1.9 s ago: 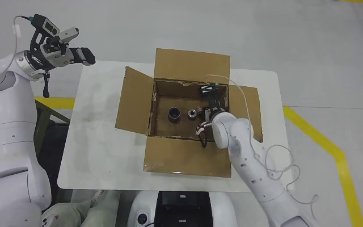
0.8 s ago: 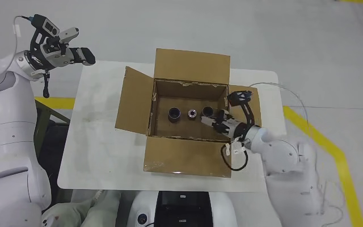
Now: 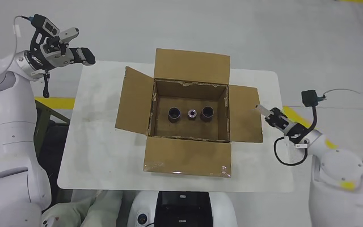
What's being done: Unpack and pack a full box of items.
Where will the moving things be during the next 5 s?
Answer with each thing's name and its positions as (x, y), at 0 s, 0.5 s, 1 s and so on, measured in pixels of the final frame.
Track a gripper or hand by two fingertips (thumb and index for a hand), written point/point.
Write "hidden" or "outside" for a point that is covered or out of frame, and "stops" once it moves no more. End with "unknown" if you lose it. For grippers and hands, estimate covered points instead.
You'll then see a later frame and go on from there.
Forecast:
hand on the right: (257, 107)/(272, 112) (253, 112)/(267, 117) (249, 116)/(263, 123) (252, 115)/(264, 117) (242, 119)/(253, 113) (216, 129)/(230, 116) (194, 134)/(212, 121) (188, 134)/(207, 122) (199, 128)/(216, 119) (227, 116)/(241, 113) (242, 111)/(253, 110)
robot's right gripper: (256, 106)/(269, 112) (257, 109)/(267, 118) (248, 116)/(259, 123) (255, 115)/(262, 118) (242, 119)/(250, 113) (210, 134)/(223, 119) (190, 137)/(208, 123) (186, 137)/(206, 125) (191, 130)/(209, 120) (226, 113)/(238, 111) (244, 111)/(251, 112)

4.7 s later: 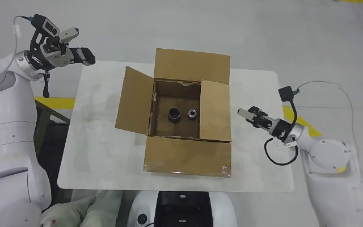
hand on the left: (78, 30)/(92, 62) (78, 30)/(92, 62) (78, 30)/(92, 62) (79, 30)/(93, 62) (88, 37)/(97, 65) (110, 58)/(112, 81) (128, 64)/(128, 87) (143, 65)/(144, 90) (159, 69)/(158, 94) (172, 85)/(164, 106) (168, 76)/(162, 99)
robot's left gripper: (96, 54)/(74, 29) (96, 54)/(74, 29) (96, 54)/(74, 29) (96, 54)/(74, 29) (98, 56)/(84, 34) (118, 76)/(109, 59) (136, 83)/(126, 61) (149, 81)/(135, 57) (164, 90)/(157, 68) (170, 101)/(171, 83) (169, 95)/(167, 75)

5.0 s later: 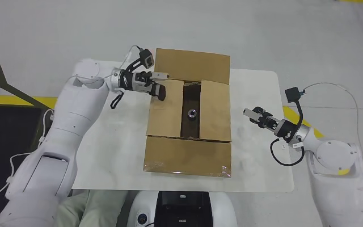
cardboard box: (189, 113) (189, 113) (189, 113) (189, 113) (190, 113) (190, 114) (190, 114) (190, 118) (190, 122) (189, 125) (189, 127)
hand on the left: (168, 76)/(162, 99) (147, 47)/(147, 74) (146, 43)/(146, 70) (149, 45)/(147, 70) (155, 47)/(150, 69) (164, 49)/(158, 69) (155, 37)/(160, 62) (146, 32)/(158, 62) (148, 42)/(157, 71) (151, 55)/(156, 80) (155, 64)/(156, 87)
robot's left gripper: (169, 95)/(167, 75) (151, 66)/(143, 43) (150, 63)/(145, 43) (150, 63)/(145, 43) (152, 61)/(153, 46) (160, 63)/(163, 50) (162, 56)/(154, 35) (160, 55)/(142, 28) (160, 67)/(144, 42) (159, 78)/(148, 55) (159, 84)/(153, 63)

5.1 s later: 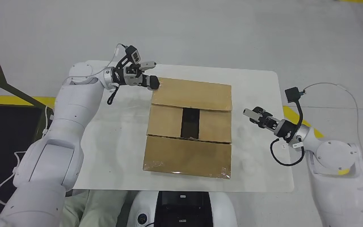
cardboard box: (189, 127) (189, 127) (189, 127) (189, 127) (188, 128) (187, 128) (189, 116) stops
hand on the right: (244, 111)/(255, 110) (243, 112)/(254, 111) (239, 121)/(250, 119) (232, 146)/(243, 144) (222, 164)/(232, 163) (218, 170)/(225, 173) (230, 161)/(223, 162) (225, 145)/(225, 146) (224, 128)/(226, 131) (222, 117)/(225, 122) (225, 108)/(226, 120)
robot's right gripper: (244, 111)/(251, 112) (244, 111)/(251, 112) (239, 121)/(247, 122) (232, 146)/(240, 147) (221, 167)/(227, 168) (219, 171)/(218, 173) (231, 162)/(222, 162) (226, 147)/(223, 144) (225, 126)/(226, 127) (219, 118)/(223, 120) (227, 106)/(226, 117)

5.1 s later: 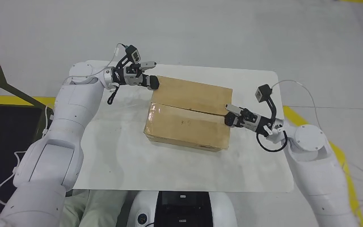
hand on the left: (155, 64)/(156, 87) (155, 64)/(156, 87) (141, 51)/(147, 77) (122, 56)/(132, 80) (114, 58)/(125, 82) (104, 53)/(120, 79) (96, 77)/(117, 96) (97, 81)/(118, 100) (99, 87)/(120, 106) (108, 102)/(129, 120) (119, 105)/(137, 123)
robot's left gripper: (159, 84)/(154, 63) (159, 84)/(154, 63) (152, 71)/(138, 50) (133, 71)/(121, 55) (125, 74)/(112, 58) (119, 70)/(102, 53) (114, 88)/(95, 78) (116, 94)/(96, 84) (116, 93)/(96, 84) (127, 114)/(107, 105) (133, 116)/(117, 105)

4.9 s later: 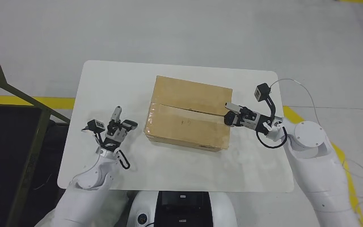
clear tape strip: hidden hidden (108, 109) (107, 107) (102, 103) (115, 92) (146, 92) (165, 103) (169, 107) (173, 109) (173, 110)
hand on the left: (119, 107)/(137, 125) (121, 100)/(135, 116) (121, 100)/(131, 111) (119, 101)/(126, 108) (116, 99)/(122, 103) (126, 87)/(133, 94) (157, 90)/(162, 95) (178, 99)/(180, 104) (185, 103)/(187, 108) (191, 109)/(191, 112) (204, 122)/(195, 117)
robot's left gripper: (134, 118)/(118, 108) (134, 111)/(122, 99) (127, 105)/(120, 99) (122, 103)/(118, 100) (117, 96)/(117, 96) (127, 85)/(127, 85) (159, 88)/(158, 87) (179, 97)/(179, 97) (187, 102)/(187, 102) (191, 105)/(193, 105) (194, 107)/(203, 120)

